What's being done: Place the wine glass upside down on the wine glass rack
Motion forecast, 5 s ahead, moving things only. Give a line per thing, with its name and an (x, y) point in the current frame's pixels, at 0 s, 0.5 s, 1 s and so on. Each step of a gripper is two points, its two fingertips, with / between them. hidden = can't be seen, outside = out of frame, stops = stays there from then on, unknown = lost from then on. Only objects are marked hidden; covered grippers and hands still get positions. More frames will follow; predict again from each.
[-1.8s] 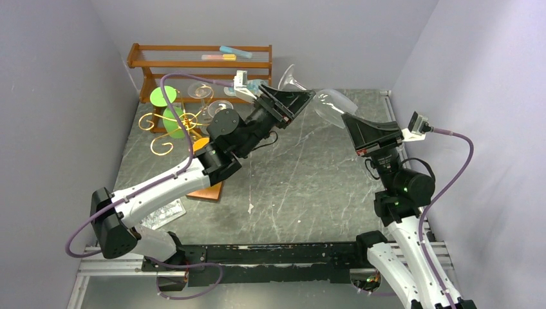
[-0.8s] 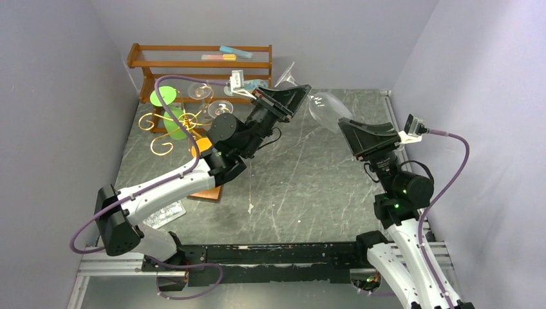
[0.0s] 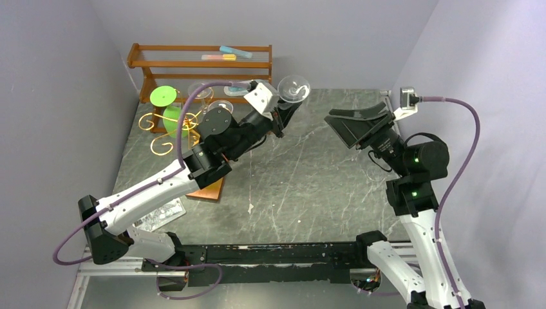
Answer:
clear wine glass: (293, 97) (303, 111) (305, 124) (305, 124) (307, 122) (307, 124) (306, 124) (274, 89) (228, 58) (171, 54) (150, 82)
robot's left gripper: (300, 99)/(301, 100) (305, 110)/(306, 111) (309, 121)/(309, 122) (301, 119)/(312, 139) (292, 117)/(309, 135) (298, 121)/(305, 123) (304, 127)/(304, 127) (294, 123)/(295, 123) (229, 58)/(230, 58) (157, 51)/(157, 51) (127, 89)/(127, 88)
robot's right gripper: (327, 116)/(331, 110) (319, 113)/(319, 111) (316, 113)/(316, 113) (313, 116)/(313, 116) (315, 114)/(315, 114) (314, 117)/(314, 117) (312, 119)/(312, 119) (317, 116)/(321, 117) (321, 115)/(326, 116) (317, 116)/(322, 119) (314, 119)/(320, 123)

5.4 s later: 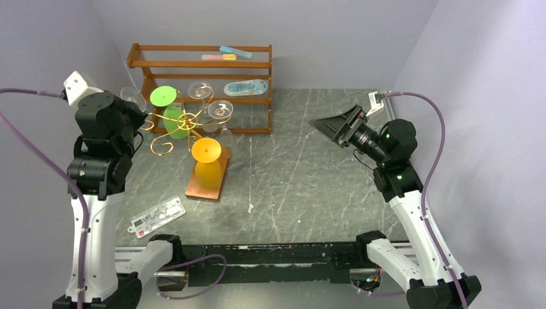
clear wine glass: (134, 102) (145, 118) (160, 123) (165, 117) (154, 111) (145, 111) (144, 114) (148, 119) (144, 123) hidden hidden
robot's left gripper: (132, 105)/(133, 105) (148, 124)/(148, 124) (166, 122)/(167, 122) (164, 114)/(164, 113) (155, 109)/(155, 108) (143, 113)/(144, 112) (143, 117)/(143, 116) (150, 122)/(150, 121) (148, 129)/(150, 122) (135, 129)/(140, 108) (135, 109)/(158, 96)
robot's right gripper: (311, 121)/(317, 125) (310, 121)/(316, 126) (310, 121)/(316, 126) (310, 122)/(316, 127) (310, 122)/(316, 127) (309, 122)/(316, 127) (309, 122)/(316, 127) (309, 123)/(316, 128) (312, 125)/(319, 130) (315, 122)/(325, 128) (330, 115)/(347, 123)

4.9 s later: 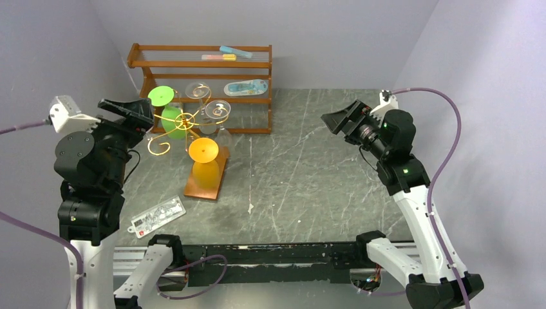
clear champagne flute: hidden hidden hidden hidden hidden hidden (333, 110) (324, 104) (323, 103) stops
robot's left gripper: (128, 118)/(147, 99) (162, 97)/(189, 102) (172, 100)/(199, 108) (174, 103)/(202, 110) (172, 104)/(200, 110) (187, 104)/(211, 109) (218, 98)/(234, 102) (264, 108)/(274, 105) (282, 113)/(288, 99) (296, 100)/(300, 87) (293, 85)/(294, 82)
robot's right gripper: (324, 116)/(339, 123) (358, 115)/(379, 128) (387, 126)/(402, 138) (390, 135)/(398, 141) (386, 138)/(386, 138) (376, 128)/(376, 128) (355, 109)/(355, 109) (353, 107)/(353, 107) (356, 109)/(356, 109) stops

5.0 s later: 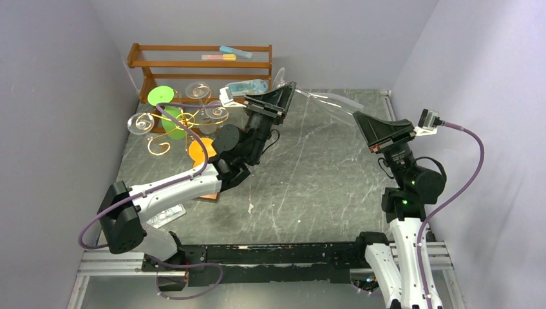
clear champagne flute: (322, 99) (321, 101) (310, 114) (303, 128) (301, 145) (300, 152) (302, 149) (304, 150) (302, 154) stops
robot's left gripper: (293, 84)/(294, 81) (293, 78)/(293, 78) (288, 87)/(288, 87) (291, 105)/(292, 105) (299, 126)/(300, 126) (295, 132)/(295, 132) (284, 129)/(295, 139) (289, 127)/(296, 130) (297, 134)/(299, 128) (301, 144)/(301, 140) (299, 145)/(301, 142)
robot's right gripper: (356, 112)/(356, 112) (353, 115)/(353, 115) (354, 113)/(363, 115) (329, 126)/(338, 118) (286, 152)/(289, 141) (287, 151)/(288, 146) (292, 144)/(294, 140) (293, 146)/(295, 141) (295, 155)/(297, 148) stops

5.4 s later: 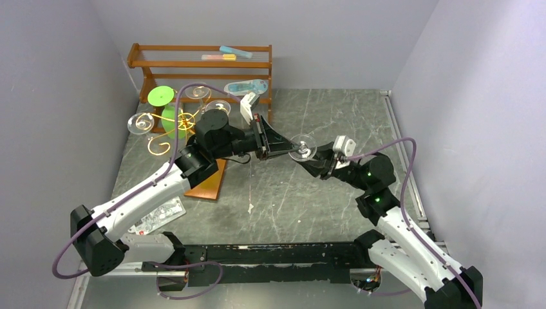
clear champagne flute: (301, 158) (282, 156) (234, 159) (197, 162) (177, 158) (179, 148) (171, 144) (171, 146) (171, 147) (170, 148) (167, 150)
robot's left gripper: (298, 147)/(298, 147) (278, 145)/(278, 145) (229, 149)/(229, 149) (196, 157)/(196, 156) (168, 143)/(168, 142) (172, 135)/(172, 135) (161, 134)/(161, 133) (163, 134)/(163, 133) (161, 141)/(161, 140) stops
robot's right gripper: (294, 157)/(296, 150) (301, 177)/(310, 149) (312, 159)/(328, 137) (315, 150)/(332, 132) stops

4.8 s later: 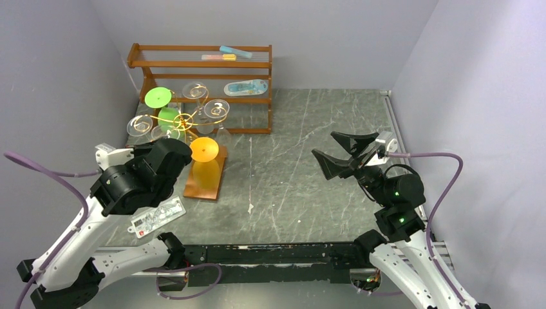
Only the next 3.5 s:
clear champagne flute: (169, 149) (163, 150) (156, 152) (164, 155) (170, 159) stops
robot's left gripper: (162, 139)/(162, 139) (155, 142)/(155, 141) (147, 143)/(147, 143) (156, 144)/(155, 143) (164, 145)/(164, 144) (169, 152)/(169, 147) (171, 168)/(171, 145) (171, 162)/(186, 146)

